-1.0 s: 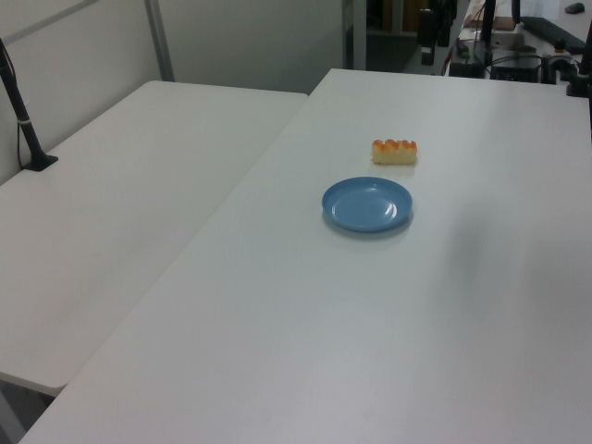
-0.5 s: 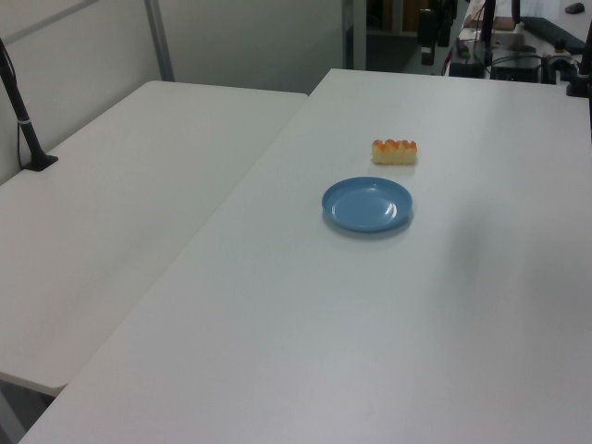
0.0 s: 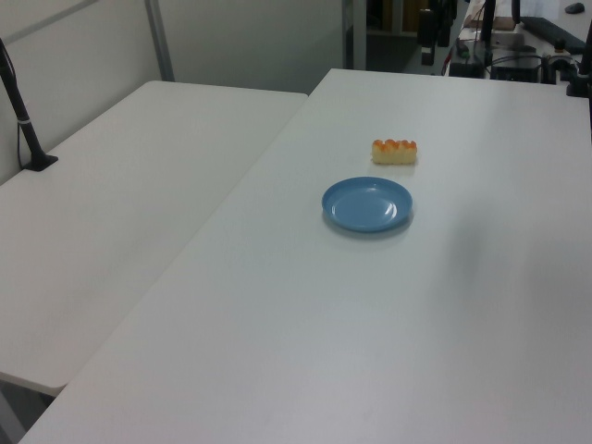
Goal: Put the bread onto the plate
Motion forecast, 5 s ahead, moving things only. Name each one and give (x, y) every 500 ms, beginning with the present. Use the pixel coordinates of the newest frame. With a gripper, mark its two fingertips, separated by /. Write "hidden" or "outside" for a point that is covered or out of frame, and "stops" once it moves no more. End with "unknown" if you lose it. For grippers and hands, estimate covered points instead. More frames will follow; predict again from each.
bread loaf with orange top: (394, 152) (394, 152) (394, 152) (394, 152) (394, 152) (394, 152) (392, 148) (389, 139) (381, 146) (372, 181) (364, 198)
gripper: (442, 48)/(428, 65) (442, 51)/(427, 69) (440, 57)/(426, 74) (412, 95)/(401, 114) (402, 122)/(392, 141) (402, 137)/(393, 156) (397, 150)/(391, 163) (389, 139)/(386, 144) (383, 153)/(381, 159) (374, 189)/(371, 195) (367, 201)/(361, 213)

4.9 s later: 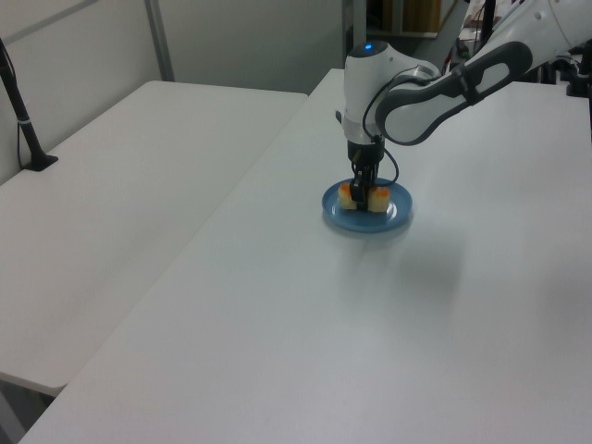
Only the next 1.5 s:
gripper: (366, 200)/(362, 209) (365, 185)/(353, 208) (399, 100)/(385, 121) (446, 50)/(432, 68)

